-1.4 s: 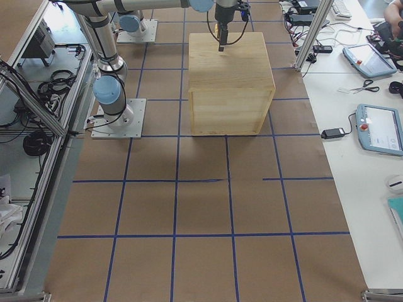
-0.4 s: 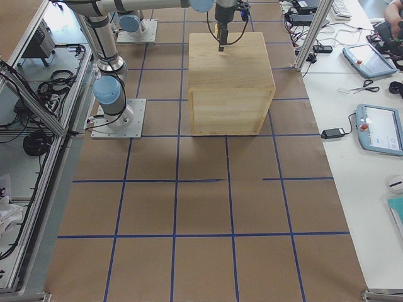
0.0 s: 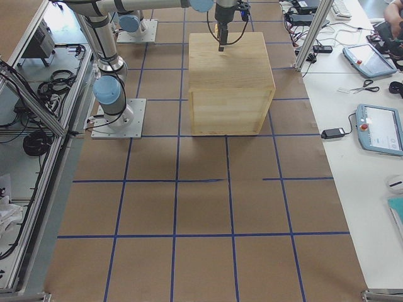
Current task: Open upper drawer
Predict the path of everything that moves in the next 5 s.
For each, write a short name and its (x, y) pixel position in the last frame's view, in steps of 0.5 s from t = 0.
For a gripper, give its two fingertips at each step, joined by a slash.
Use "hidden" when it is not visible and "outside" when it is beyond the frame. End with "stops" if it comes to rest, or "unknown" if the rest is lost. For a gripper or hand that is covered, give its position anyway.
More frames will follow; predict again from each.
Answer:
robot's left gripper: outside outside (223, 12)/(228, 18) (224, 29)/(232, 34) (224, 35)/(234, 39) (222, 38)/(232, 41) (221, 40)/(231, 43) (220, 41)/(230, 44) (221, 40)/(229, 44) (222, 37)/(227, 42) (222, 37)/(226, 41)

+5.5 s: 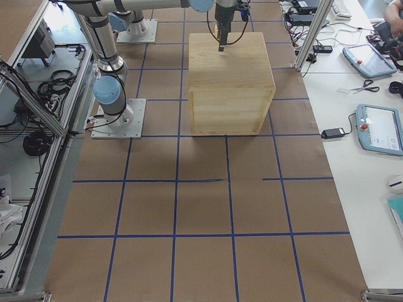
wooden drawer: hidden hidden hidden (227, 57) (227, 56) (227, 54) (227, 52) (226, 50) (226, 48) (226, 45) (225, 42)
robot's left gripper: (222, 37)/(227, 42) (224, 40)/(228, 45) (223, 39)/(225, 44) (224, 36)/(226, 41) (223, 33)/(224, 38) (224, 31)/(224, 36) (223, 31)/(223, 36) (224, 30)/(223, 35) (226, 27)/(224, 32) (224, 25)/(222, 29) (225, 21)/(222, 26)

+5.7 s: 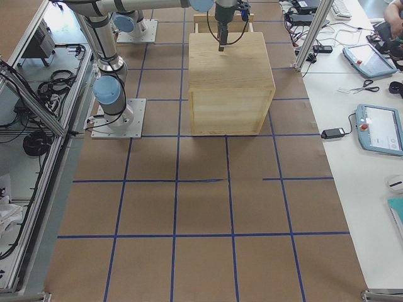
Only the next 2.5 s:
robot's left gripper: (227, 18)/(222, 22) (227, 17)/(222, 21) (228, 10)/(224, 14) outside outside outside

